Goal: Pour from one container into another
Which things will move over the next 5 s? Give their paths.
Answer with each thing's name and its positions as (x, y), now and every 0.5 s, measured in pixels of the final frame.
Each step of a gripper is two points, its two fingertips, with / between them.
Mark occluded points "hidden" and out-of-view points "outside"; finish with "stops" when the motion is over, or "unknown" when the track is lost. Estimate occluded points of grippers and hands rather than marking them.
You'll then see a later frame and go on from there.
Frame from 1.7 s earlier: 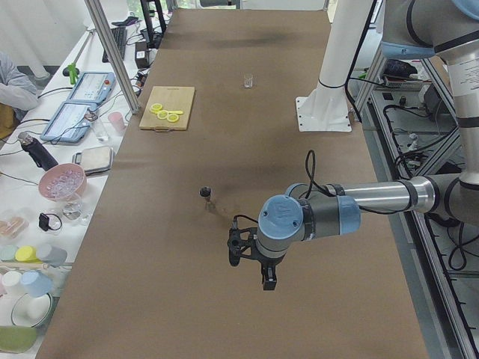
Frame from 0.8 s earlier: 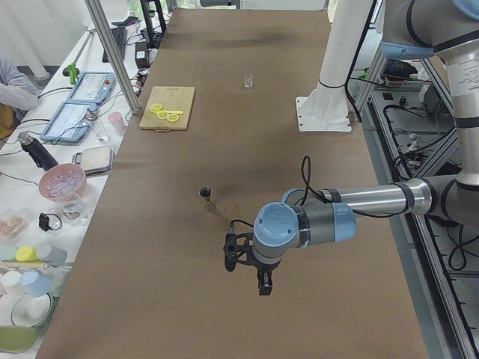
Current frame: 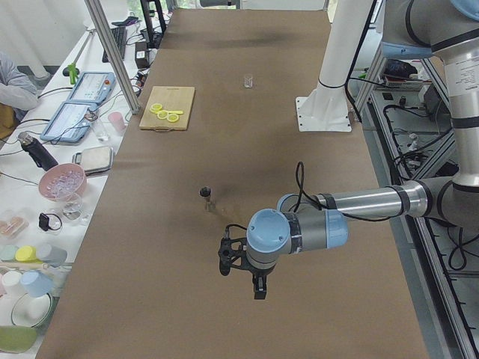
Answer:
robot's left gripper: (258, 291)/(257, 260) (258, 291)/(257, 261) (257, 291)/(257, 261) (257, 292)/(257, 261) (258, 292)/(257, 261) (258, 292)/(257, 261) (258, 292)/(257, 262) (258, 292)/(258, 261) (258, 292)/(258, 262) (255, 291)/(256, 260) (231, 266)/(239, 240)
robot's right gripper: (230, 8)/(229, 2) (230, 7)/(229, 2) (230, 7)/(228, 2) (230, 7)/(228, 2) (230, 8)/(228, 2) (229, 9)/(227, 3) (228, 11)/(225, 5) (225, 15)/(220, 10) (223, 19)/(216, 14) (223, 19)/(214, 16) (225, 26)/(214, 23)

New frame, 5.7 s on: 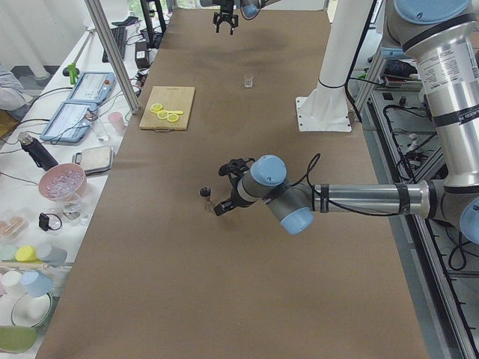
small clear glass: (249, 81) (249, 81) (249, 81) (249, 81) (249, 81) (249, 81) (249, 81) (249, 81) (249, 81) (246, 79) (242, 74)
robot's left gripper: (220, 213)/(241, 202) (219, 189)/(239, 187) (226, 188)/(242, 175) (228, 200)/(238, 182) (240, 199)/(246, 182) (248, 200)/(254, 184) (251, 203)/(255, 188) (249, 209)/(251, 193) (238, 214)/(238, 197) (223, 205)/(222, 189) (212, 206)/(210, 191)
robot's right gripper: (231, 37)/(219, 35) (241, 49)/(226, 47) (249, 59)/(234, 58) (257, 65)/(243, 65) (261, 72)/(246, 72) (259, 77)/(245, 77) (257, 80)/(242, 80) (256, 82)/(242, 81) (257, 84)/(243, 84) (257, 85)/(245, 85) (252, 84)/(244, 84)

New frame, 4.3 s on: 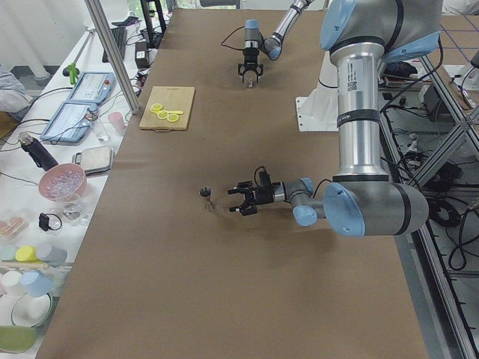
steel jigger: (207, 198) (207, 198) (207, 198) (206, 192) (202, 164) (199, 136) (199, 113) (201, 92) (204, 71) (207, 63) (206, 65)
small clear glass: (249, 81) (244, 76) (239, 71) (233, 65) (226, 57) (218, 48) (216, 40) (215, 32) (214, 24) stops
robot's left gripper: (230, 209)/(228, 193) (216, 204)/(214, 189) (210, 209)/(207, 195) (206, 208)/(204, 198) (203, 198)/(202, 194) (198, 151)/(197, 148) (192, 103)/(193, 101) (191, 74)/(193, 72) (199, 68)/(201, 66) (205, 69)/(207, 67) (205, 66)/(207, 64)
robot's right gripper: (257, 84)/(244, 84) (254, 85)/(246, 85) (247, 80)/(240, 80) (237, 71)/(229, 70) (230, 63)/(222, 62) (222, 54)/(214, 52) (222, 42)/(213, 41) (222, 31)/(213, 30) (220, 29)/(211, 28) stops

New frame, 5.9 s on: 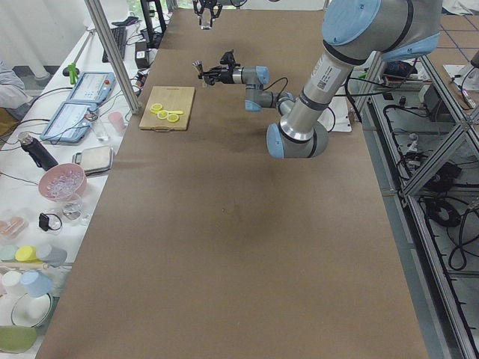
small clear glass: (206, 22) (200, 30) (195, 37) (193, 43) (195, 47) (196, 50) (196, 51) stops
robot's right gripper: (211, 30)/(202, 28) (208, 38)/(199, 36) (199, 44)/(190, 42) (200, 51)/(190, 50) (201, 52)/(191, 52) (203, 56)/(193, 57) stops

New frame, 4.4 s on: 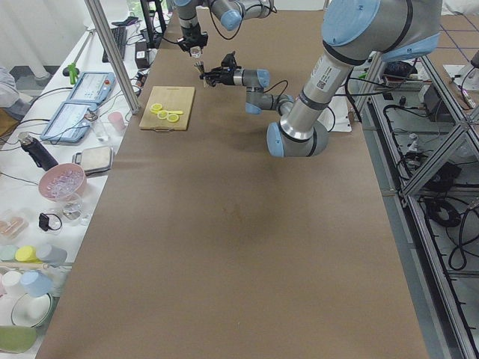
steel jigger: (202, 74) (202, 74) (202, 74) (202, 74) (202, 74) (202, 74) (203, 75) (205, 81) (208, 87) (212, 103) (216, 124)
small clear glass: (196, 53) (196, 54) (198, 55) (199, 56) (199, 55) (197, 48) (193, 38) (198, 39) (204, 41) (211, 43) (219, 44)
robot's left gripper: (200, 78)/(202, 75) (200, 78)/(202, 75) (200, 78)/(202, 75) (200, 78)/(202, 76) (200, 78)/(202, 76) (200, 78)/(202, 76) (200, 78)/(202, 76) (201, 82)/(203, 80) (204, 90)/(207, 88) (207, 102)/(210, 99) (212, 126)/(215, 124)
robot's right gripper: (201, 55)/(192, 57) (201, 56)/(192, 59) (202, 54)/(193, 58) (203, 55)/(194, 59) (205, 57)/(196, 60) (201, 50)/(192, 53) (200, 43)/(191, 45) (203, 42)/(194, 43) (208, 47)/(200, 46) (217, 49)/(209, 49) (224, 50)/(216, 50)

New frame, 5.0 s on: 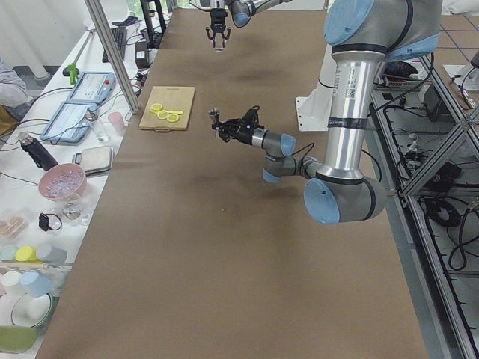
steel jigger: (216, 123) (219, 148) (217, 161) (216, 174) (217, 186) (217, 192) (217, 197) (218, 198) (219, 199) stops
small clear glass: (219, 44) (222, 50) (225, 54) (227, 56) (229, 56) stops
robot's left gripper: (212, 125)/(214, 122) (216, 151)/(218, 148) (212, 167)/(214, 163) (214, 178)/(214, 174) (215, 193)/(215, 189) (216, 199)/(215, 195) (214, 202)/(213, 197) (214, 203)/(213, 199) (215, 204)/(214, 200) stops
robot's right gripper: (223, 50)/(215, 50) (226, 54)/(219, 54) (230, 59)/(222, 59) (232, 61)/(224, 61) (233, 62)/(226, 61) (234, 62)/(227, 62) (235, 62)/(228, 62) (235, 63)/(228, 63) (235, 63)/(228, 63) (236, 62)/(226, 62) (237, 61)/(224, 61)

